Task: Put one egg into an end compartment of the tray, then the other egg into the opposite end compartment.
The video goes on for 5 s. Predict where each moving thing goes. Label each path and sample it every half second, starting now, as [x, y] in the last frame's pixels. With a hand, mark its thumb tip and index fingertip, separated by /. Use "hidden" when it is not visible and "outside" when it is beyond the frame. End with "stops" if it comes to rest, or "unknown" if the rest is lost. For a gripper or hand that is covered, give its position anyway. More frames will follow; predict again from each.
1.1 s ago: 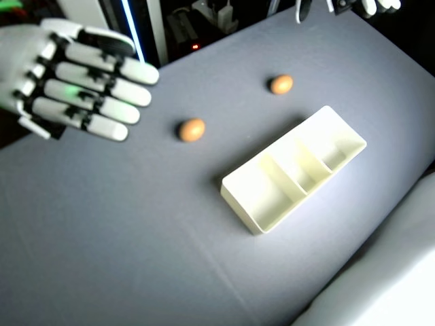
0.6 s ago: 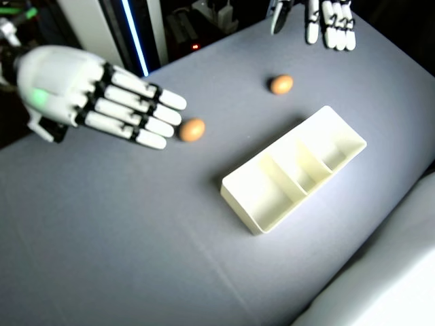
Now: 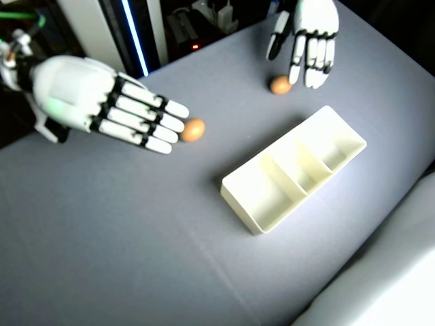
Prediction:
brown egg: [281, 84] [281, 84] [284, 77] [311, 81] [330, 108] [324, 145] [333, 155] stops
left robot hand: [146, 90]/[188, 113] [149, 93]/[188, 119] [149, 95]/[188, 121] [149, 95]/[188, 120] [150, 97]/[188, 122] [154, 94]/[195, 116] [164, 97]/[210, 114] [178, 117]/[214, 129] [200, 129]/[223, 138] [230, 134]/[254, 142] [255, 143]/[293, 159]
right robot hand: [270, 58]/[292, 83] [269, 73]/[286, 103] [280, 70]/[286, 94] [306, 74]/[316, 98] [323, 97]/[345, 125] [312, 109]/[347, 138] [312, 78]/[341, 92] [314, 53]/[323, 50] [316, 46]/[321, 45] [315, 43]/[321, 42] [309, 44]/[317, 51]

